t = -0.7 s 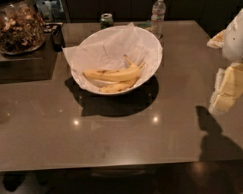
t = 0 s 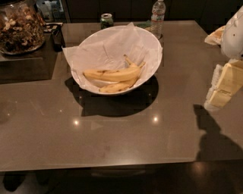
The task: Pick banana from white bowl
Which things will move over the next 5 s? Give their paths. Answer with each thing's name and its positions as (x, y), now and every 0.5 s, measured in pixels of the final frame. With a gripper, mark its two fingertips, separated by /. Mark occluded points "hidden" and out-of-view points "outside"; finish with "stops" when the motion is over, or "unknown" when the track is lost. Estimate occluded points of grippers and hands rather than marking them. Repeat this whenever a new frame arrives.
white robot gripper: (209, 108)/(205, 41) (193, 93)/(193, 31) (178, 79)/(180, 22) (167, 70)/(172, 17) (151, 68)/(156, 20) (132, 66)/(137, 23) (125, 66)/(127, 28) (118, 60)/(119, 37) (112, 61)/(113, 44) (110, 65)/(111, 50) (108, 71)/(111, 55)

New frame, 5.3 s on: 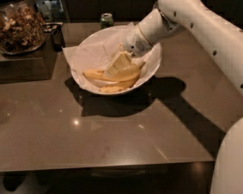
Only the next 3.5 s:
large yellow banana: (114, 74) (114, 74) (114, 74) (115, 74) (118, 72) (121, 65) (124, 51) (137, 45)
white robot gripper: (107, 75)/(110, 59) (106, 79)/(108, 63) (105, 81)/(108, 66) (106, 79)/(108, 69) (109, 77)/(111, 67) (114, 71)/(115, 59) (120, 58)/(121, 43) (134, 54)/(135, 36)

